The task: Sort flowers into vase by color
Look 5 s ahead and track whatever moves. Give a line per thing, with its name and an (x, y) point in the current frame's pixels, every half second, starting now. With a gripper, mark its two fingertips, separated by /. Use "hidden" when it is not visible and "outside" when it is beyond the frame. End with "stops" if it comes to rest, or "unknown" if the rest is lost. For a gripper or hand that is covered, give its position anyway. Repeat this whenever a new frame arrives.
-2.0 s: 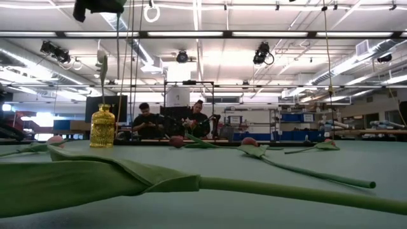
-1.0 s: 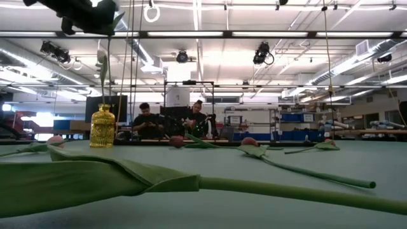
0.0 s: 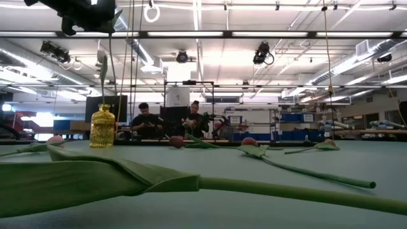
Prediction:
blue tulip: (111, 49) (111, 50) (110, 51) (109, 52) (109, 53) (109, 52) (105, 65) (104, 80) (103, 88) stops
robot's left gripper: (114, 31)/(114, 31) (114, 32)/(114, 32) (113, 32)/(114, 32) (113, 33)/(114, 32) (113, 38)/(113, 38) (114, 29)/(114, 29) (110, 46)/(111, 46) (106, 63)/(108, 63) (97, 69)/(106, 67) (73, 71)/(86, 64) (85, 83)/(96, 73)

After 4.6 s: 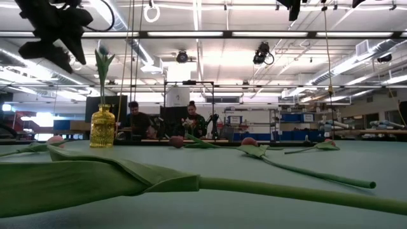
robot's left gripper: (71, 73)/(83, 65) (93, 87)/(104, 76) (135, 96)/(145, 82) (161, 100)/(172, 84) (166, 106)/(182, 93) (185, 118)/(201, 104) (242, 114)/(258, 100) (240, 134)/(256, 124) (239, 147)/(255, 137) (218, 107)/(233, 98) (157, 51)/(166, 44)
robot's right gripper: outside outside outside outside outside outside outside (267, 25)/(269, 35) (266, 23)/(268, 33) (295, 74)/(302, 80) (270, 119)/(279, 125)

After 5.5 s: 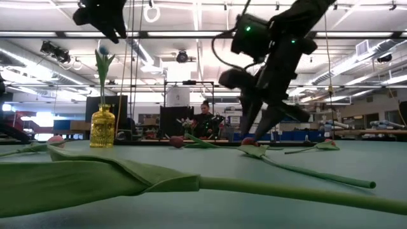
red tulip: (281, 164) (284, 164) (298, 158) (231, 115) (174, 54) (158, 58) (142, 61) (133, 59) (130, 53) (127, 48) (127, 47)
robot's left gripper: (117, 44)/(124, 39) (115, 43)/(122, 39) (115, 43)/(122, 39) (116, 43)/(121, 38) (91, 20)/(95, 11) (80, 11)/(83, 1) (79, 13)/(83, 4) (81, 14)/(85, 6) (81, 15)/(85, 7) (83, 16)/(86, 8) (88, 19)/(92, 12)
robot's right gripper: (242, 138)/(253, 143) (250, 153)/(256, 154) (250, 153)/(252, 154) (200, 95)/(200, 95) (169, 22)/(169, 22) (147, 12)/(148, 12) (143, 30)/(143, 30) (138, 32)/(138, 32) (141, 19)/(142, 19) (147, 15)/(147, 16) (148, 11)/(148, 11)

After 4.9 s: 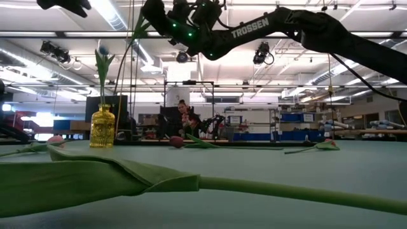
red tulip: (127, 48) (128, 43) (117, 25) (100, 18) (99, 10) (103, 6) (108, 4) (114, 4) (120, 5) (130, 5) (140, 5)
robot's left gripper: (87, 19)/(91, 12) (89, 19)/(94, 12) (101, 17)/(104, 12) (113, 22)/(116, 18) (116, 11)/(117, 11) (114, 4)/(114, 4) outside outside outside outside outside
robot's right gripper: (148, 11)/(148, 11) (149, 5)/(149, 6) outside outside outside outside outside outside outside outside outside/(267, 1)

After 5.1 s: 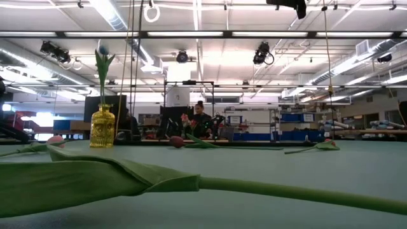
red tulip: (142, 5) (127, 7) (125, 17) (124, 36) (121, 45) (117, 51) (115, 62) (111, 75) (116, 85) stops
robot's left gripper: outside outside (138, 13)/(138, 13) (136, 29)/(136, 29) (130, 41)/(130, 41) (124, 50)/(124, 50) (124, 60)/(124, 60) (118, 75)/(119, 75) (114, 78)/(124, 74) (100, 65)/(111, 58) (96, 55)/(102, 42)
robot's right gripper: outside/(266, 2) outside outside stops

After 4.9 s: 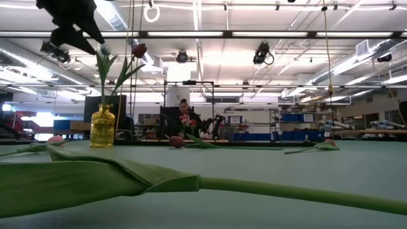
red tulip: (213, 145) (213, 145) (213, 145) (213, 145) (213, 145) (213, 145) (214, 130) (210, 70) (201, 11) (198, 7) (195, 4)
robot's left gripper: (95, 54)/(103, 44) (133, 47)/(136, 25) (138, 53)/(144, 29) (138, 53)/(145, 31) (139, 59)/(148, 38) (140, 66)/(150, 45) (138, 66)/(149, 45) (149, 51)/(158, 31) (166, 12)/outside outside outside
robot's right gripper: outside outside outside (225, 75)/(228, 77) (224, 132)/(227, 133) (230, 149)/(232, 150) (234, 146)/(234, 146) (213, 64)/(213, 64) outside outside outside

